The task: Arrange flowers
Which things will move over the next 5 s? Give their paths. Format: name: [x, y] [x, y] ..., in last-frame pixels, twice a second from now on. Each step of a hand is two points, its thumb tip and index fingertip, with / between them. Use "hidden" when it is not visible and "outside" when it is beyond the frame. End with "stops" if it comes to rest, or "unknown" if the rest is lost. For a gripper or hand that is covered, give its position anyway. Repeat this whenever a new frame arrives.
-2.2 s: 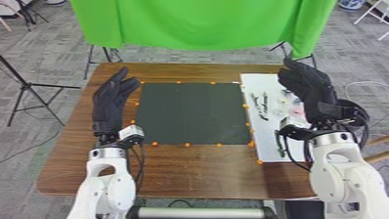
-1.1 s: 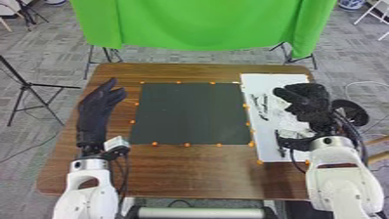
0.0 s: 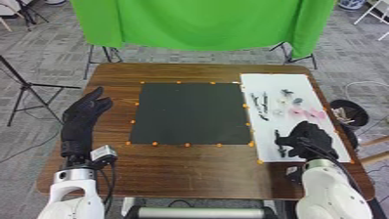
slender green leafy stem: [280, 144] [280, 144] [280, 144] [281, 143] [278, 140] [275, 126] [235, 106] [188, 105] [162, 103] [160, 112] [162, 120]
left: [112, 102]/[101, 88] [113, 104]/[103, 89] [113, 105]/[104, 90] [115, 107]/[105, 92] [114, 107]/[104, 92] [109, 106]/[100, 92] [77, 110]/[70, 97] [83, 113]/[75, 101] [89, 115]/[83, 103] [102, 113]/[95, 101] [110, 115]/[103, 104]
right: [276, 141]/[291, 134] [275, 146]/[289, 137] [276, 149]/[287, 139] [279, 148]/[285, 139] [276, 144]/[282, 136] [272, 129]/[277, 122] [232, 109]/[238, 102] [187, 107]/[191, 98] [162, 106]/[167, 97] [160, 114]/[165, 105] [161, 120]/[166, 113]

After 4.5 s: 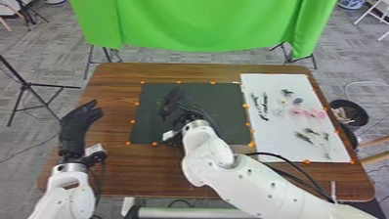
slender green leafy stem: [160, 112] [162, 120] [162, 126] [160, 130] stops
branched green sprig with thin stalks: [315, 142] [315, 142] [315, 142] [315, 142] [315, 142] [315, 142] [315, 142] [315, 142] [315, 142] [304, 125] [263, 113]
left: [102, 113]/[95, 101] [110, 115]/[103, 104] [114, 116]/[107, 104] [112, 116]/[106, 104] [101, 117]/[93, 105] [89, 119]/[80, 105] [80, 120]/[70, 106] [77, 119]/[66, 106] stops
right: [160, 114]/[165, 105] [161, 120]/[166, 113] [159, 125]/[165, 117] [167, 128]/[174, 119] [217, 129]/[226, 116] [267, 129]/[278, 113] [301, 131]/[314, 114] [311, 136]/[326, 123] [315, 144]/[322, 135] [306, 131]/[313, 125] [267, 120]/[273, 114]

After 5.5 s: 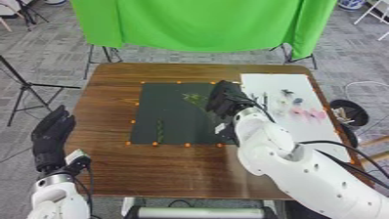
branched green sprig with thin stalks: [201, 104] [189, 112] [188, 118] [184, 124] [177, 131] [179, 124] [180, 127] stops
left: [74, 119]/[63, 106] [72, 120]/[61, 107] [70, 120]/[59, 106] [71, 120]/[60, 106] [75, 120]/[64, 106] [77, 120]/[66, 106] [77, 120]/[66, 106] [76, 120]/[65, 106] [76, 120]/[66, 106] [81, 121]/[71, 107] [83, 122]/[73, 108]
right: [207, 109]/[211, 102] [194, 118]/[199, 112] [193, 125]/[198, 118] [189, 130]/[193, 122] [181, 136]/[184, 127] [182, 130]/[185, 122] [183, 130]/[187, 122] [183, 129]/[188, 121] [179, 125]/[188, 120] [176, 122]/[190, 118] [174, 120]/[190, 116]

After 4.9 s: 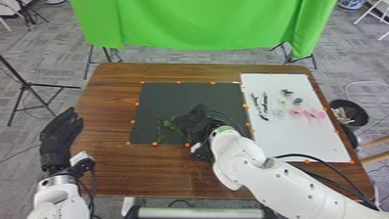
dark green forked sprig: [261, 106] [261, 106] [261, 106] [261, 106] [261, 106] [261, 106] [260, 106] [258, 107] [258, 108] [254, 105] [237, 96]
left: [83, 122]/[73, 108] [81, 122]/[71, 108] [83, 122]/[73, 109] [88, 122]/[79, 109] [93, 123]/[84, 109] [95, 123]/[86, 109] [97, 123]/[89, 109] stops
right: [174, 120]/[190, 117] [180, 105]/[197, 100] [200, 98]/[216, 90] [226, 102]/[240, 91] [247, 105]/[259, 93] [248, 106]/[261, 96] [249, 107]/[261, 98] [256, 111]/[259, 104] [255, 112]/[259, 105] [250, 110]/[254, 103] [234, 100]/[239, 92]

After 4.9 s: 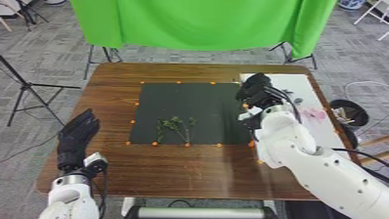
dark green forked sprig: [241, 92] [224, 108] [221, 117] [218, 125] [218, 126] [218, 126] [217, 127] stops
right: [237, 98]/[242, 89] [222, 111]/[226, 102] [219, 121]/[222, 112] [217, 128]/[220, 119] [218, 129]/[221, 120] [217, 128]/[221, 119] [217, 126]/[221, 115] [216, 124]/[221, 112] [231, 115]/[238, 103] [264, 104]/[272, 91] [267, 117]/[275, 105]

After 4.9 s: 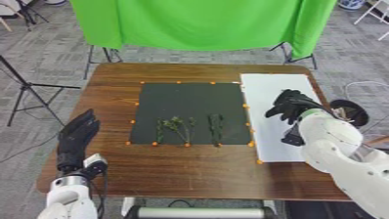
small white flower: hidden hidden hidden hidden [174, 96] [162, 107] [149, 118] [144, 120] [147, 120] [146, 131] [146, 131]
left: [99, 123]/[92, 109] [100, 123]/[92, 109] [92, 118]/[85, 105] [85, 113]/[77, 100] [77, 108]/[69, 96] [80, 111]/[72, 100] [82, 114]/[74, 104] [87, 116]/[79, 106] [91, 117]/[83, 107] [89, 116]/[81, 106] [87, 120]/[79, 110]
right: [266, 116]/[275, 103] [270, 122]/[276, 112] [239, 114]/[242, 105] [207, 106]/[207, 99] [176, 99]/[173, 92] [161, 112]/[158, 106] [146, 126]/[143, 120] [140, 131]/[137, 125] [145, 128]/[141, 122] [148, 132]/[143, 126] [199, 101]/[203, 82]

